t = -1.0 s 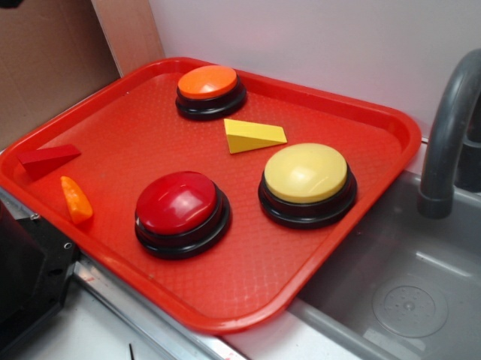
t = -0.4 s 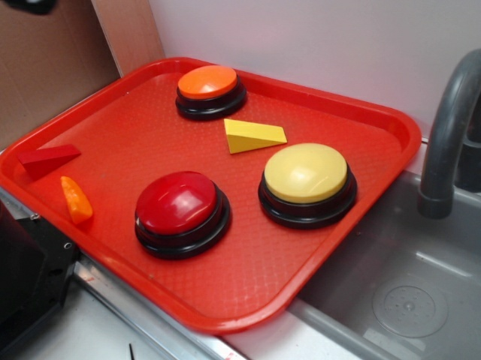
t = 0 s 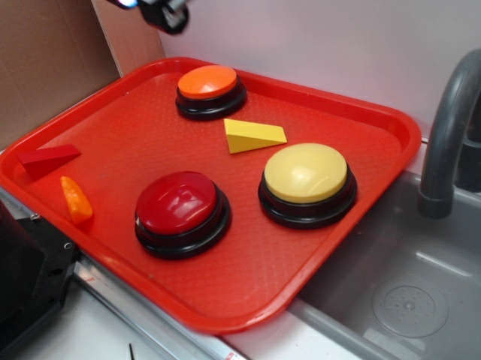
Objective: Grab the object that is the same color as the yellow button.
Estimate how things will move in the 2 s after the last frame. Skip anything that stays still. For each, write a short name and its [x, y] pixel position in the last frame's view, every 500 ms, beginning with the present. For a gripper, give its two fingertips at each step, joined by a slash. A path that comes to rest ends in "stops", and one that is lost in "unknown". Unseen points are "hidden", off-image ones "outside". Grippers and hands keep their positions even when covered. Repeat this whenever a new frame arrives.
yellow wedge block: [253, 136] [253, 136] [253, 136] [248, 135] [201, 103]
robot's right gripper: [138, 15]/[175, 33] [215, 89]/[238, 125] [231, 111]/[250, 143] [234, 122]/[252, 153] [195, 104]/[210, 128]

